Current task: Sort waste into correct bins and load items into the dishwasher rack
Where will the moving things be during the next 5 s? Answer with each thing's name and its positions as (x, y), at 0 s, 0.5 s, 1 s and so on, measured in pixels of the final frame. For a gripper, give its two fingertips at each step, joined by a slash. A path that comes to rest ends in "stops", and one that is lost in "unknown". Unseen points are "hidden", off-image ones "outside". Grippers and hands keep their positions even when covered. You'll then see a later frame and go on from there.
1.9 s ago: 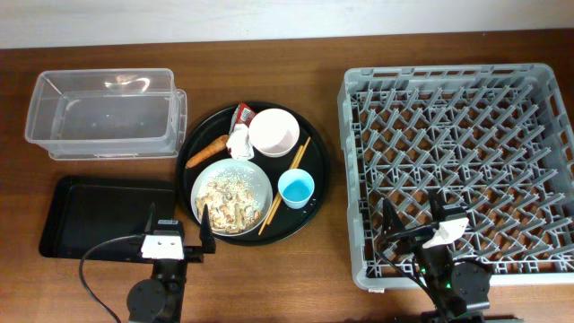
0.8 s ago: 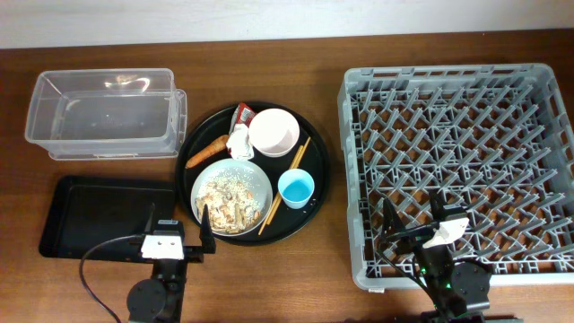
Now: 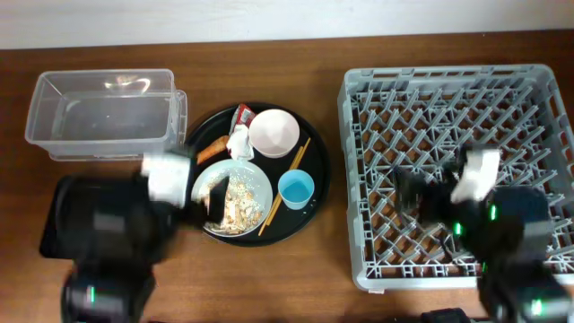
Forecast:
blue cup: (296, 188) (296, 188) (292, 180) (288, 142) (341, 144) (407, 157) (454, 180) (473, 218) (476, 226) stops
pink bowl: (274, 132) (274, 132) (274, 132) (274, 132) (274, 132) (274, 132) (274, 132) (274, 132) (274, 132) (277, 131) (403, 131)
robot's left gripper: (175, 163)/(226, 178) (253, 161)/(282, 171) (284, 193)/(284, 193) (278, 136)/(278, 136) (279, 139)/(279, 139) (275, 141)/(283, 128) (271, 143)/(284, 133) (272, 140)/(285, 132) (128, 127)/(187, 118) (123, 127)/(183, 117) (123, 127)/(183, 117)
robot's right gripper: (398, 161)/(445, 158) (365, 152)/(407, 158) (366, 160)/(408, 168) (316, 147)/(332, 130) (282, 155)/(302, 127) (326, 138)/(336, 124) (486, 197)/(505, 214) (456, 157)/(492, 178) (284, 130)/(308, 127) (301, 127)/(302, 127) (514, 121)/(514, 121)

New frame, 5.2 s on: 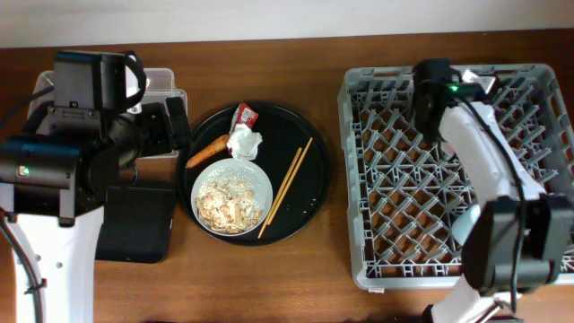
pink bowl: (453, 131) (434, 120) (458, 119) (464, 120) (439, 134) (423, 146) (424, 147) (424, 147) (424, 147) (424, 147) hidden
wooden chopstick: (290, 181) (290, 181) (290, 181) (290, 181) (290, 181) (290, 181) (290, 181) (290, 181) (290, 181) (293, 187) (329, 133)
robot's right gripper: (495, 131)/(495, 131) (451, 119)/(451, 119) (474, 124)/(475, 124) (476, 121)/(476, 121) (427, 135)/(442, 131) (304, 155)/(312, 153) (289, 188)/(297, 188) (292, 182)/(293, 182) (289, 173)/(301, 175) (292, 180)/(297, 181) (331, 117)/(332, 117)

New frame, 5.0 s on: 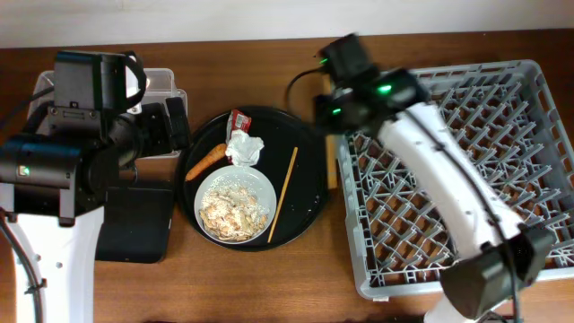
wooden chopstick: (329, 133) hidden hidden hidden (359, 178) stops
wooden chopstick: (283, 195) (310, 177) (337, 159) (364, 142) (358, 163) stops
crumpled white napkin: (244, 148) (243, 150) (242, 151) (241, 153) (241, 153) (241, 153) (241, 153) (241, 153) (241, 153) (240, 155) (221, 158)
robot's left gripper: (123, 128)/(183, 117) (123, 128)/(183, 117) (123, 128)/(183, 117) (123, 128)/(183, 118) (123, 128)/(183, 118) (123, 128)/(183, 118) (123, 128)/(183, 118) (123, 128)/(183, 118) (154, 97)/(210, 87) (225, 154)/(245, 153) (184, 162)/(184, 162)
robot's right gripper: (331, 117)/(332, 117) (309, 144)/(325, 141) (288, 177)/(288, 177) (363, 118)/(363, 118) (332, 127)/(375, 113) (352, 158)/(402, 112) (387, 206)/(436, 187) (383, 205)/(429, 190) stops

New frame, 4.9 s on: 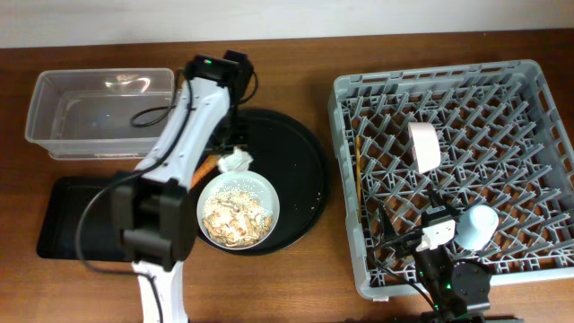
crumpled white napkin: (235, 159) (163, 154) (131, 105) (203, 108) (135, 104) (141, 111) (148, 118) (149, 119) stops
red wrapper: hidden hidden (233, 142) (233, 142) (233, 142) (233, 142) (233, 142) (233, 142) (163, 109) (159, 113) (159, 114)
robot's left gripper: (219, 160)/(219, 160) (119, 214)/(119, 214) (114, 114)/(121, 107) (192, 100)/(218, 97) (118, 109)/(147, 98) (129, 106)/(149, 101) (195, 114)/(225, 115) (224, 137)/(242, 140) (139, 83)/(139, 83) (179, 108)/(204, 109) (203, 163)/(224, 170)

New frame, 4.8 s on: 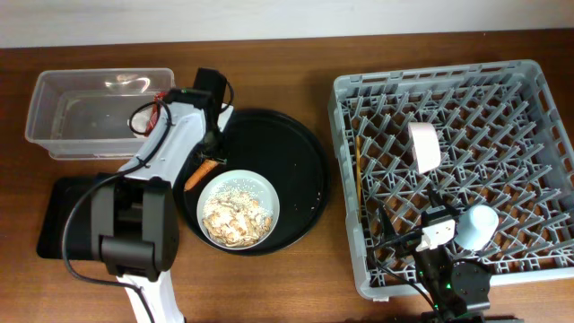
carrot: (205, 170) (185, 169) (150, 197) (137, 218) stops
grey plate: (238, 209) (238, 209) (238, 209) (238, 209) (236, 202) (214, 186) (138, 194) (112, 192) (99, 186) (131, 160) (319, 108)
rice and food scraps: (237, 217) (237, 217) (237, 217) (237, 217) (235, 210) (213, 196) (137, 204) (109, 221) stops
robot's left gripper: (202, 152)/(223, 158) (206, 155)/(211, 157) (110, 197)/(115, 193) (163, 171)/(189, 158) (273, 203)/(281, 205) (271, 195)/(271, 195) (166, 173)/(166, 173) (118, 168)/(118, 168) (93, 181)/(93, 181) (126, 175)/(126, 175) (362, 104)/(362, 104)

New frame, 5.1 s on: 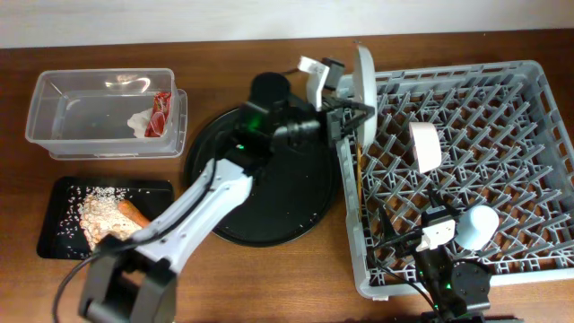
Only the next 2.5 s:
grey plate: (364, 96) (366, 110) (367, 124) (369, 138) stops
robot's left gripper: (373, 115)/(373, 115) (319, 142)/(346, 138) (174, 108)/(231, 127) (154, 191)/(207, 202) (166, 201)/(215, 211) (166, 201)/(215, 211)

